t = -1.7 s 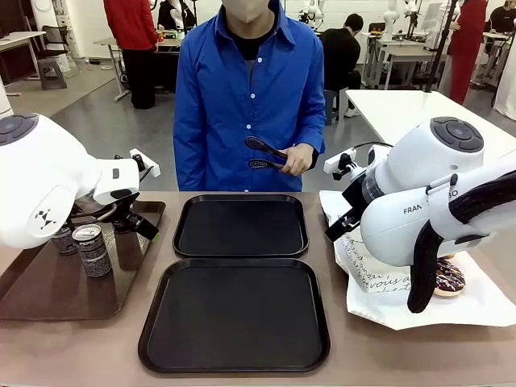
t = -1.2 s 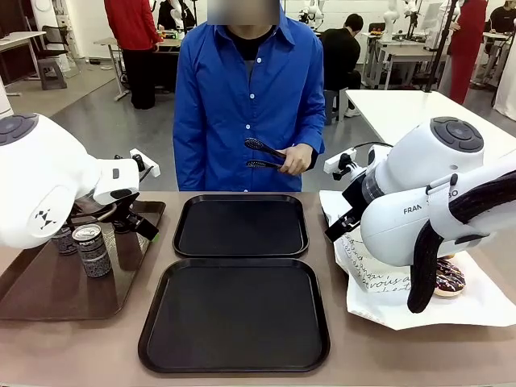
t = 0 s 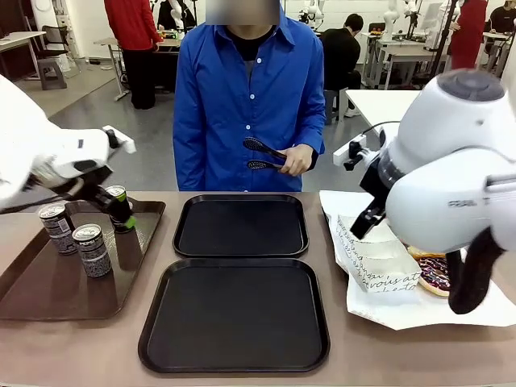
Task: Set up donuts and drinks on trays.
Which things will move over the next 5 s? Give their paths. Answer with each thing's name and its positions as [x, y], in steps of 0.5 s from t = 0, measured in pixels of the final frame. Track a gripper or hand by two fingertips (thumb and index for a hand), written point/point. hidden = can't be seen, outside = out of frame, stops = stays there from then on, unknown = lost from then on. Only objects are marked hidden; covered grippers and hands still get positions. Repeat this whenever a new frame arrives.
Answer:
red-glazed donut: hidden hidden hidden [403, 219] [403, 219] [403, 219] [403, 219] [403, 219] [403, 219] [406, 203] [410, 187]
metal tongs: [278, 157] [278, 158] [279, 158] [279, 158] [280, 159] [281, 160] [355, 163] [428, 166] [439, 181] [431, 177] [406, 177]
hand on the left: outside outside outside outside outside outside outside outside outside [199, 191]/[192, 199] [242, 176]/[243, 185]
hand on the right: [277, 152]/[280, 172] [278, 152]/[280, 172] [279, 152]/[281, 172] [279, 153]/[282, 173] [279, 154]/[282, 174] [280, 155]/[283, 176] [354, 156]/[363, 173] [427, 157]/[443, 171] [437, 179]/[448, 192] [438, 164]/[451, 173] [396, 174]/[410, 175]
robot's left gripper: [128, 224]/[103, 207] [57, 222]/[36, 199] [56, 222]/[35, 201] [24, 176]/[21, 196] outside/[1, 201] outside outside outside outside outside outside
robot's right gripper: [387, 211]/[359, 236] [451, 207]/[418, 242] [453, 209]/[420, 243] [514, 236]/[485, 227] outside outside stops

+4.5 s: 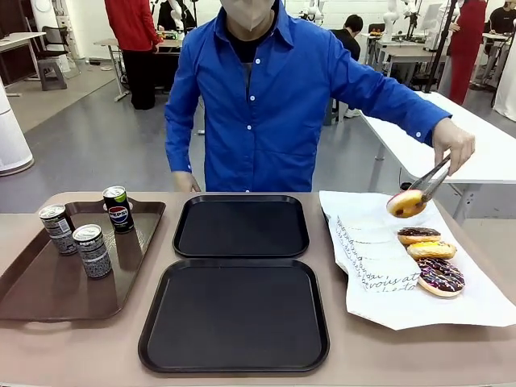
red-glazed donut: [406, 203] [410, 187] [384, 173] [361, 164] [283, 176] [239, 193] [267, 268] [285, 318] stops
white paper box with script: [363, 230] [363, 230] [357, 225] [324, 203] [270, 200] [242, 208] [271, 285] [287, 330] stops
metal tongs: [431, 177] [406, 177] [377, 170] [360, 164] [313, 171] [295, 167] [315, 158] [319, 159] [310, 163] [296, 162] [291, 162]
hand on the left: [199, 191]/[192, 199] [242, 176]/[243, 185] [331, 205]/[337, 214] [302, 193]/[302, 205] [250, 184]/[251, 197] [222, 188]/[223, 203] [247, 259]/[248, 281] [252, 273]/[252, 293] [214, 190]/[212, 201] outside outside
hand on the right: [438, 164]/[451, 173] [396, 174]/[410, 175] [368, 169]/[379, 172] [353, 161]/[361, 167] [315, 165]/[316, 176] [300, 166]/[296, 181] [312, 162]/[308, 178] [311, 160]/[308, 177] [302, 160]/[298, 179] [286, 157]/[285, 176] [281, 157]/[280, 176]
robot's left gripper: outside outside [23, 150]/outside [87, 188]/[43, 191] [94, 198]/[51, 199] [93, 197]/[50, 198] [104, 219]/[61, 220] [106, 222]/[64, 219] [111, 237]/[69, 235] [111, 241]/[70, 241] [113, 248]/[72, 247]

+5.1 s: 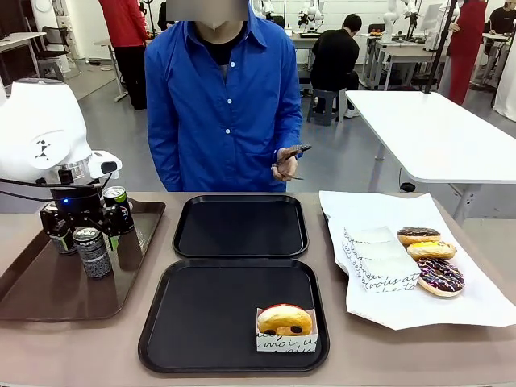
chocolate-glazed donut: [418, 236] [418, 236] [418, 236] [418, 236] [417, 236] [413, 212] [409, 174] [384, 152] [305, 158] [252, 190] [278, 254]
white paper box with script: [371, 244] [371, 244] [371, 244] [371, 244] [371, 244] [371, 244] [371, 244] [368, 242] [285, 196] [255, 202] [283, 268]
metal tongs: [290, 162] [300, 161] [371, 169] [431, 202] [435, 210] [420, 195] [402, 172] [379, 154] [331, 159] [296, 172] [338, 139]
black Pepsi can: [92, 251] [93, 251] [93, 252] [79, 250] [41, 241] [22, 239] [19, 242] [34, 234] [79, 219] [151, 223] [193, 258]
hand on the left: outside outside outside outside outside outside [293, 193]/[291, 202] [348, 225]/[346, 235] [270, 187]/[272, 202] [235, 187]/[239, 198] [259, 246]/[263, 263]
hand on the right: [281, 157]/[280, 176] [293, 159]/[291, 176] [369, 163]/[383, 178] [423, 188]/[446, 199] [426, 198]/[446, 206] [413, 187]/[428, 193] [395, 166]/[407, 172] [369, 153]/[381, 164] [337, 154]/[343, 167] [303, 164]/[307, 178] [338, 142]/[336, 159]
robot's left gripper: [112, 248]/[72, 248] [106, 250]/[83, 249] [102, 250]/[87, 250] [99, 250]/[74, 247] [57, 235]/[28, 230] [27, 233]/outside [32, 237]/[1, 231] [50, 231]/[21, 226] [98, 218]/[74, 210] [161, 223]/[140, 213] [205, 261]/[187, 250]

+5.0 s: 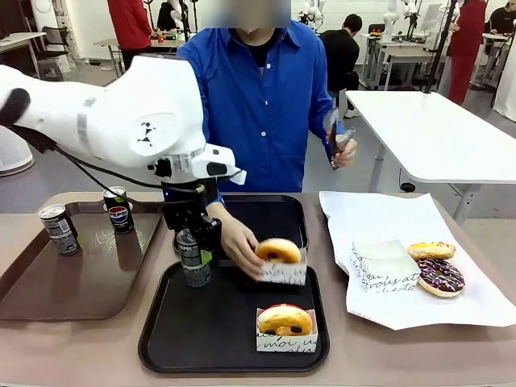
chocolate-glazed donut: [278, 254] [281, 275] stops
yellow-glazed donut: [431, 251] [431, 251] [431, 251] [431, 251] [431, 251] [431, 251] [431, 251] [431, 251] [430, 248] [418, 232] [394, 201]
white paper box with script: [283, 268] [283, 281] stops
metal tongs: [338, 139] [341, 136] [326, 138] [304, 134] [296, 136] [309, 144] [360, 157] [439, 192] [470, 207] [450, 201] [406, 188]
black Pepsi can: [193, 258] [64, 289] [36, 290] [107, 261] [183, 253] [198, 271] [198, 277] stops
hand on the left: [259, 246]/[263, 263] [263, 260]/[254, 282] [202, 174]/[199, 183] outside outside outside outside outside outside outside outside
hand on the right: [338, 142]/[336, 159] [338, 139]/[338, 156] [320, 143]/[322, 160] [301, 143]/[299, 158] [293, 145]/[292, 158] [306, 146]/[308, 162] [360, 153]/[375, 171] [439, 181]/[458, 194] [466, 198]/[481, 215] [443, 191]/[455, 209] [399, 180]/[409, 194]
robot's left gripper: [205, 261]/[187, 250] [77, 293]/[61, 276] [48, 293]/[31, 275] [131, 256]/[114, 243] [199, 255]/[180, 244] [209, 278]/[192, 266] [213, 280]/[188, 263] [214, 272]/[185, 253] [195, 255]/[162, 235] [177, 257]/[143, 238] [177, 247]/[141, 232]

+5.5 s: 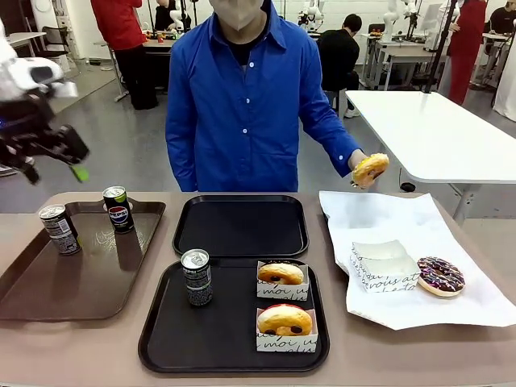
yellow-glazed donut: [370, 169] [372, 165] [376, 158] [373, 158] [360, 157] [329, 152] [256, 155] [237, 172] [241, 178] [266, 206] [276, 225]
white paper box with script: [379, 259] [379, 259] [379, 259] [375, 254] [330, 232] [231, 197] [234, 190] [236, 187] [241, 190] [267, 218] [277, 234]
metal tongs: [361, 176] [360, 173] [360, 169] [359, 168] [351, 169] [332, 168] [294, 164] [280, 165] [302, 160] [310, 156] [308, 156]
black Pepsi can: [60, 230] [60, 230] [60, 230] [60, 230] [60, 230] [60, 230] [60, 230] [60, 230] [60, 230] [60, 230] [51, 219]
hand on the left: outside [211, 170]/[208, 178] [301, 202]/[298, 211] [350, 227]/[353, 237] [314, 217]/[310, 230] [219, 178]/[212, 191] [219, 173]/[217, 185] [220, 170]/[220, 182] [223, 173]/[224, 185] [247, 203]/[251, 215] [244, 206]/[244, 217]
hand on the right: [354, 168]/[362, 179] [347, 168]/[357, 180] [347, 165]/[357, 177] [344, 166]/[354, 177] [339, 166]/[346, 178] [329, 167]/[327, 180] [297, 159]/[294, 170] [282, 158]/[280, 170] [297, 159]/[294, 173] stops
robot's left gripper: [83, 180]/[40, 183] [45, 172]/outside [45, 172]/outside [61, 177]/[18, 180] [67, 195]/[29, 193] [72, 210]/[35, 209] [75, 218]/[39, 217] [77, 225]/[41, 224] [72, 229]/[48, 229] [72, 230]/[49, 230] [69, 226]/[46, 227]

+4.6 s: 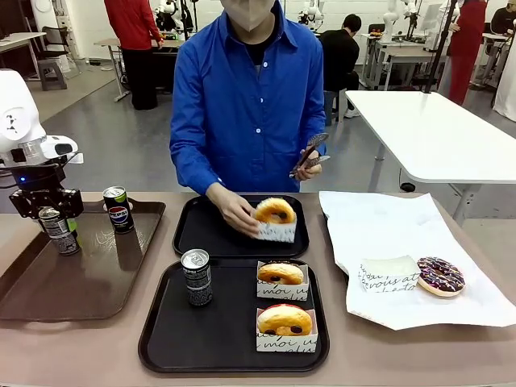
yellow-glazed donut: [274, 214] [277, 227] stops
chocolate donut with colourful sprinkles: [440, 277] [440, 277] [440, 277] [440, 277] [440, 277] [440, 277] [440, 277] [435, 270] [415, 236] [395, 201] [383, 180]
metal tongs: [310, 156] [308, 156] [307, 158] [306, 161] [306, 164] [342, 187] [386, 214] [419, 232] [399, 208] [380, 185] [368, 171]
black Pepsi can: [60, 230] [49, 216] [46, 210] [45, 206] [44, 202] [80, 195] [126, 188] [157, 183] [130, 189] [103, 195] [87, 198]
hand on the left: [255, 212]/[259, 225] [241, 205]/[240, 215] outside outside outside outside outside [212, 197]/[205, 205] [274, 218]/[269, 231] [336, 238]/[333, 256] [373, 251]/[372, 272]
hand on the right: [302, 158]/[298, 173] [300, 157]/[296, 172] [297, 158]/[294, 172] [294, 158]/[292, 173] [291, 159]/[291, 173] [324, 178]/[329, 191] [367, 202]/[378, 214] [398, 218]/[413, 228] [379, 196]/[394, 205] [360, 175]/[376, 182] [348, 163]/[364, 168]
robot's left gripper: [67, 231]/[54, 231] [67, 220]/[43, 221] [31, 207]/[1, 211] [28, 212]/outside [49, 205]/[21, 206] [122, 184]/[98, 182] [173, 184]/[152, 179] [174, 185]/[154, 180] [197, 183]/[177, 177] [172, 187]/[154, 181] [96, 208]/[77, 202]

